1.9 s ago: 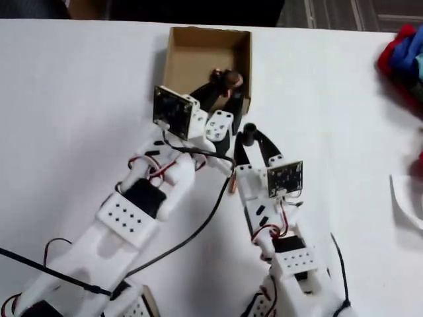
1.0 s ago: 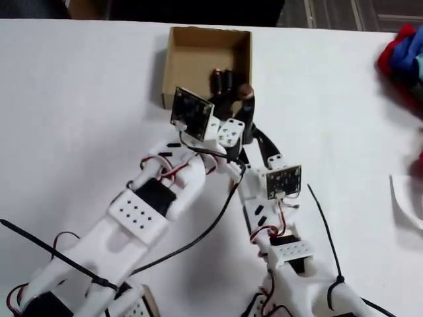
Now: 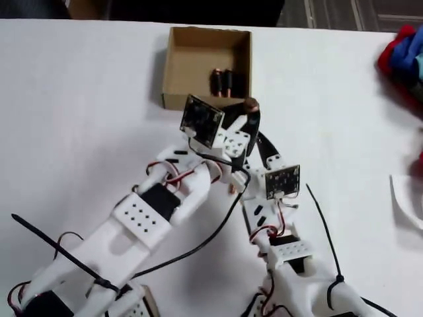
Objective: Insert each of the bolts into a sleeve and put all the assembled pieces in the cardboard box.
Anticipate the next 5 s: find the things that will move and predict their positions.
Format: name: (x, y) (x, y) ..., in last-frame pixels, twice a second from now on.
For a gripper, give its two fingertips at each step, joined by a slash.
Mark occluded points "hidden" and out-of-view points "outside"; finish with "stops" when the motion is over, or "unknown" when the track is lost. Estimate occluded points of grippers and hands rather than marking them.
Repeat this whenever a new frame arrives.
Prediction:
copper bolt: (249, 112) (252, 98) (256, 102) (259, 99) (262, 101) (261, 102) (250, 97) (244, 97) (243, 100) (238, 98) (236, 97)
black sleeve: hidden (251, 134) hidden hidden hidden (262, 133) (256, 130) hidden hidden hidden hidden
left gripper: (241, 105)/(257, 111) (245, 90)/(260, 97) (251, 94)/(266, 101) (254, 91)/(269, 98) (257, 93)/(272, 100) (257, 94)/(271, 101) (245, 90)/(259, 97) (238, 90)/(253, 96) (236, 94)/(251, 100) (232, 93)/(246, 98) (230, 92)/(245, 97)
right gripper: (241, 133)/(256, 131) (243, 134)/(258, 131) (246, 135)/(261, 132) (249, 133)/(265, 131) (253, 132)/(269, 129) (255, 130)/(270, 127) (244, 127)/(259, 123) (232, 125)/(246, 119) (230, 125)/(245, 119) (229, 127)/(243, 122) (228, 129)/(242, 124)

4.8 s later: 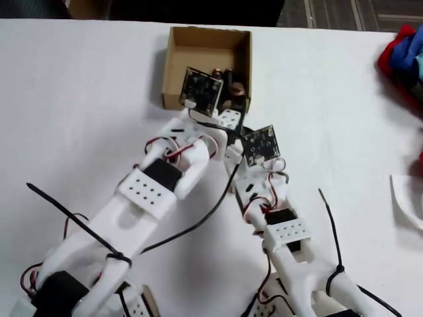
copper bolt: (235, 97) (237, 98) (238, 99) (238, 99) (237, 100) (237, 98) (236, 95) (234, 99) (233, 90) (233, 81) (251, 80)
left gripper: (229, 92)/(244, 97) (231, 93)/(246, 98) (232, 94)/(247, 99) (231, 95)/(246, 99) (231, 95)/(245, 100) (233, 92)/(247, 99) (231, 89)/(246, 96) (229, 94)/(242, 100) (227, 85)/(242, 90) (225, 75)/(242, 80) (245, 72)/(261, 78)
right gripper: (228, 129)/(243, 124) (228, 129)/(242, 124) (228, 129)/(242, 124) (228, 129)/(243, 124) (229, 129)/(244, 124) (229, 129)/(243, 124) (227, 127)/(241, 122) (230, 125)/(245, 120) (237, 117)/(253, 112) (244, 109)/(260, 104) (244, 111)/(259, 107)

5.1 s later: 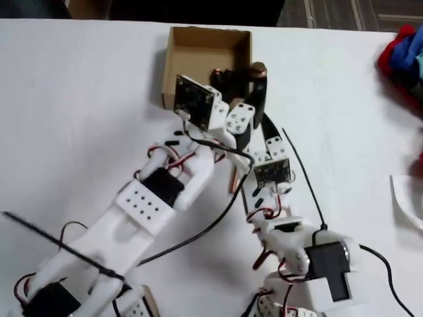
copper bolt: (255, 81) (259, 87) (258, 89) (257, 91) (256, 92) hidden hidden hidden hidden hidden hidden
left gripper: (249, 72)/(264, 79) (254, 77)/(270, 83) (254, 77)/(268, 84) (253, 78)/(267, 84) (232, 86)/(245, 91) (181, 103)/(193, 107) (129, 120)/(140, 122) (112, 144)/(122, 145) (112, 144)/(122, 145) (112, 144)/(122, 145) (112, 134)/(124, 135)
right gripper: (244, 111)/(260, 108) (256, 106)/(272, 104) (252, 109)/(268, 106) (248, 111)/(264, 108) (242, 115)/(256, 112) (231, 121)/(245, 116) (220, 126)/(233, 121) (194, 135)/(206, 129) (189, 131)/(202, 125) (191, 130)/(204, 124) (199, 137)/(213, 131)

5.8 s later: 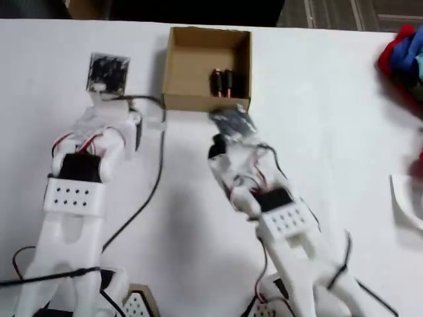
copper bolt: hidden (179, 106) hidden hidden hidden (241, 69) (226, 74) (212, 80) (207, 78) (214, 73) (231, 66)
black sleeve: (220, 143) (265, 135) (273, 141) (271, 139) (278, 119) (271, 120) (260, 117) (249, 113) (245, 111) (242, 108) (239, 105)
left gripper: (114, 117)/(126, 119) (176, 93)/(188, 97) (186, 80)/(197, 83) (188, 77)/(199, 81) (221, 69)/(233, 71) (233, 58)/(245, 59) (219, 62)/(232, 62) (206, 65)/(219, 66) (201, 65)/(214, 67) (208, 60)/(221, 63) (225, 53)/(239, 57)
right gripper: (212, 149)/(227, 141) (256, 135)/(272, 131) (264, 139)/(280, 135) (262, 137)/(278, 133) (268, 116)/(286, 112) (262, 118)/(279, 114) (251, 114)/(268, 111) (240, 111)/(257, 107) (236, 110)/(253, 106) (233, 108)/(249, 104) (231, 104)/(246, 100)

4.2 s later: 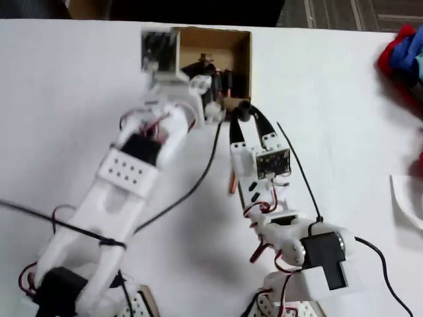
copper bolt: (206, 77) (220, 70) (233, 68) (205, 102) (167, 154) (169, 159) (183, 134) (198, 108) (210, 91) (222, 85) (233, 87)
black sleeve: (244, 111) (240, 106) (239, 105) (247, 104) (256, 104) (257, 105) (257, 109) (258, 113) (253, 115) (245, 114) (245, 113)
left gripper: (200, 64)/(213, 67) (214, 57)/(228, 60) (228, 54)/(240, 58) (200, 90)/(212, 93) (163, 143)/(174, 146) (165, 148)/(176, 151) (179, 122)/(191, 125) (193, 97)/(205, 100) (205, 80)/(219, 84) (217, 77)/(234, 81) (228, 79)/(244, 84)
right gripper: (235, 110)/(252, 106) (232, 105)/(247, 101) (231, 104)/(246, 100) (239, 103)/(255, 100) (249, 102)/(264, 100) (249, 103)/(264, 101) (249, 107)/(265, 105) (249, 110)/(265, 108) (244, 113)/(260, 110) (237, 112)/(252, 110) (237, 110)/(252, 107)

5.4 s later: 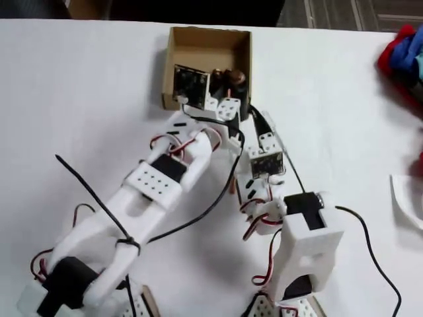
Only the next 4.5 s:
copper bolt: (233, 87) (239, 96) (240, 102) (242, 101) hidden (243, 87) (227, 72) (211, 66) stops
black sleeve: (245, 112) hidden hidden hidden hidden (244, 93) (227, 77) hidden hidden hidden
left gripper: (228, 79)/(245, 85) (233, 92)/(249, 96) (233, 97)/(270, 108) (231, 91)/(280, 104) (219, 79)/(268, 91) (138, 94)/(185, 97) (99, 126)/(134, 129) (97, 142)/(128, 142) (98, 148)/(129, 146) (99, 152)/(130, 149)
right gripper: (237, 109)/(252, 105) (236, 110)/(251, 106) (236, 110)/(251, 106) (236, 110)/(251, 106) (235, 110)/(251, 106) (235, 94)/(251, 89) (218, 75)/(234, 71) (204, 67)/(218, 63) (204, 69)/(218, 65) (206, 73)/(220, 69)

